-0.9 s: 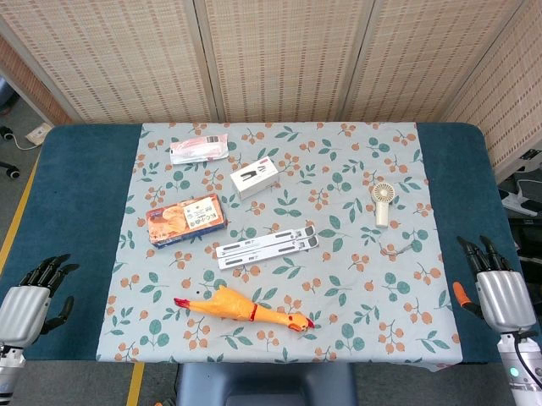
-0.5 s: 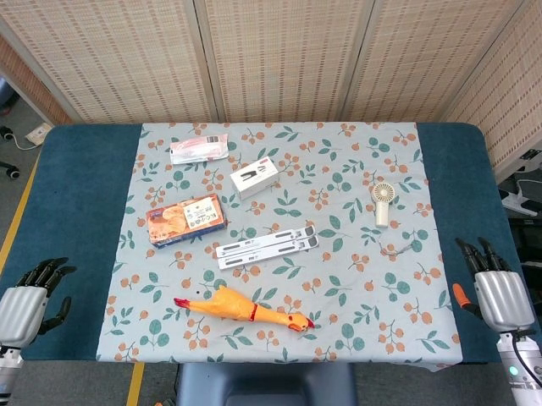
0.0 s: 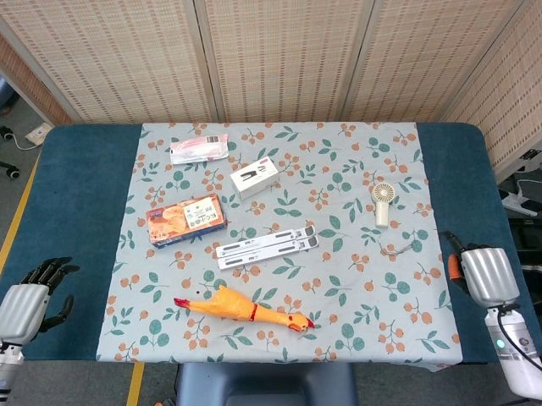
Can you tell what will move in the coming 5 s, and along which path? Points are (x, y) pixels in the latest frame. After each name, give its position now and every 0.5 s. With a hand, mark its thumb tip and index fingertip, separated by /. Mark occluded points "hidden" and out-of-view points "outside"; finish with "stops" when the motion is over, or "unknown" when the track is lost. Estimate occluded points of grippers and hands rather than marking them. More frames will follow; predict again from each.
right robot hand: (453, 255)/(445, 232) (430, 239)/(416, 210) (415, 226)/(402, 204) (406, 226)/(395, 204) (405, 229)/(394, 207) (401, 230)/(391, 208) (397, 226)/(387, 205) stops

